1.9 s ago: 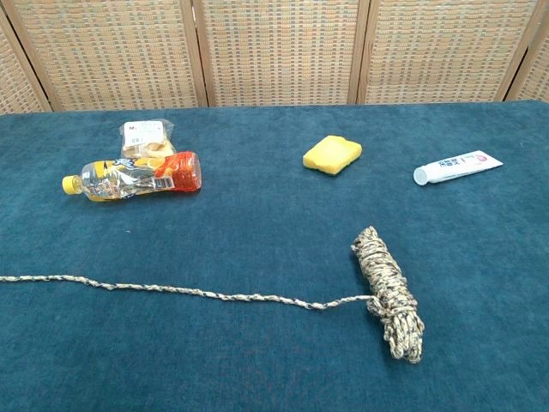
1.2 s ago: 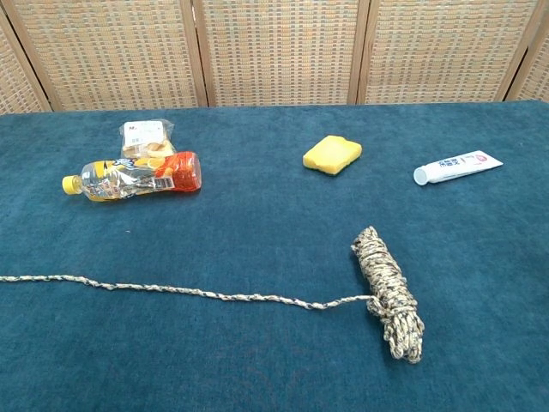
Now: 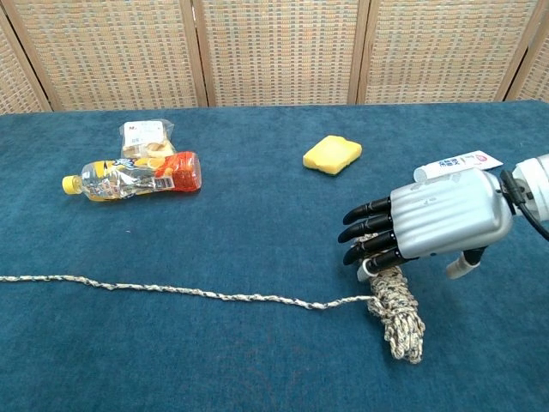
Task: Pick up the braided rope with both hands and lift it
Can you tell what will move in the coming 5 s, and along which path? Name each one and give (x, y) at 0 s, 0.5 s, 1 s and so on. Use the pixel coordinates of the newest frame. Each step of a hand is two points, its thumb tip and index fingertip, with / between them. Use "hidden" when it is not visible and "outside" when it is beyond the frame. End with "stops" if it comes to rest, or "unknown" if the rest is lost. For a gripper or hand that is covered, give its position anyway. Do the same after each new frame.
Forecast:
braided rope bundle: (384, 294) (401, 290) (405, 290) (411, 264) (417, 237) (419, 233) (420, 232) (421, 234) (420, 235) (403, 206) (351, 128)
left robot hand: outside outside outside (0, 256)/(35, 205) (33, 269)/(61, 227) (61, 282)/(77, 257) (59, 280)/(64, 267) (61, 278)/(61, 270) (60, 271)/(56, 264) (47, 241)/(42, 235) (18, 197)/(17, 191)
right robot hand: (449, 274)/(361, 278) (440, 280)/(380, 280) (434, 279)/(387, 277) (436, 260)/(397, 246) (444, 242)/(406, 218) (448, 239)/(410, 215) (448, 238)/(410, 214) (449, 240)/(412, 216) (448, 242)/(410, 217) (431, 216)/(397, 188) (376, 142)/(357, 109)

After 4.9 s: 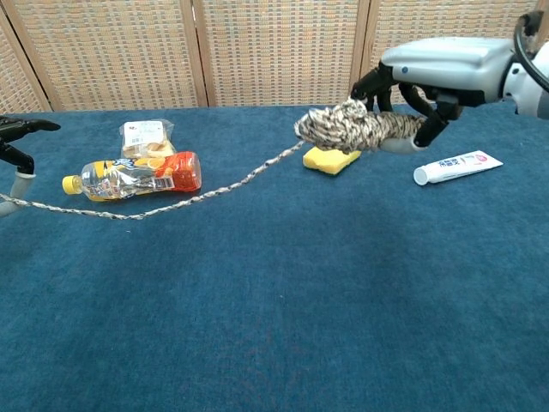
braided rope bundle: (356, 130) (330, 116) (298, 116) (265, 134) (246, 156) (252, 151) (255, 144) (235, 141) (224, 112) (250, 60) (293, 32)
left robot hand: (17, 204)/(15, 198) (24, 169)/(22, 162) (57, 107)/(53, 98) outside outside outside outside outside outside (161, 1)/(157, 0) (139, 67)/(132, 60)
right robot hand: (383, 145)/(362, 112) (350, 130)/(336, 99) (313, 130)/(305, 102) (279, 149)/(272, 121) (261, 171)/(253, 144) (267, 167)/(258, 140) (268, 160)/(262, 133) (246, 158)/(241, 129) (238, 136)/(234, 101) (270, 90)/(263, 54) (299, 50)/(296, 14)

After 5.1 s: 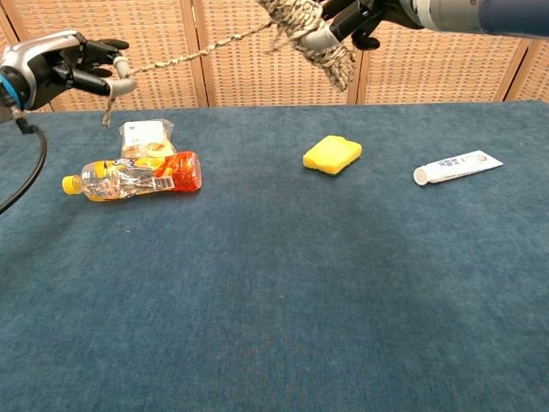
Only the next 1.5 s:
braided rope bundle: (302, 27) (324, 25) (322, 27) (315, 30)
left robot hand: (134, 84)/(126, 76) (130, 121)/(122, 113) (111, 123)/(109, 96) (51, 133)/(74, 33)
right robot hand: (305, 42)/(302, 7) (327, 39)/(323, 3) (326, 42)/(323, 6) (324, 45)/(323, 8)

